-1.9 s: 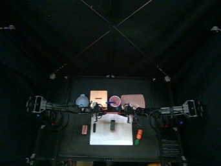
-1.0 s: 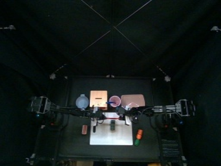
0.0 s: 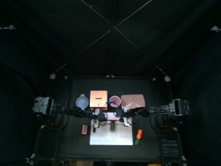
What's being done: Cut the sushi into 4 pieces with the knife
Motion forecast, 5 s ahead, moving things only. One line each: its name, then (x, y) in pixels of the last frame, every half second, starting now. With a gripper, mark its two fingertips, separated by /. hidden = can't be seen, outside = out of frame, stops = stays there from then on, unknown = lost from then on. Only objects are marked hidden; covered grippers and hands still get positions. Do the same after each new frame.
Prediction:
red knife: (113, 120) (113, 121) (113, 122) (113, 123) (113, 123) (113, 122) (113, 120) (114, 119) (114, 123) (113, 125) (113, 126)
robot's left gripper: (107, 119)/(107, 121) (107, 121)/(106, 123) (107, 121)/(106, 123) (106, 121)/(106, 123) (106, 122)/(106, 124) (107, 122)/(106, 124) (108, 118)/(108, 120) (107, 117)/(107, 119) (106, 122)/(106, 124) (106, 123)/(106, 125) (106, 124)/(106, 126)
robot's right gripper: (120, 122)/(120, 122) (120, 124)/(120, 123) (120, 125)/(120, 124) (119, 125)/(119, 124) (120, 125)/(119, 125) (120, 126)/(120, 126) (121, 123)/(121, 122) (120, 122)/(120, 121) (121, 126)/(121, 125) (120, 128)/(120, 127) (120, 128)/(120, 128)

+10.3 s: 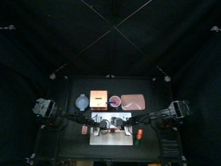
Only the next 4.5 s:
robot's left gripper: (106, 129)/(105, 131) (106, 130)/(105, 132) (105, 131)/(105, 133) (105, 131)/(105, 133) (105, 131)/(105, 132) (105, 131)/(105, 133) (106, 129)/(105, 131) (107, 125)/(107, 127) (107, 126)/(106, 128) (107, 124)/(106, 130)

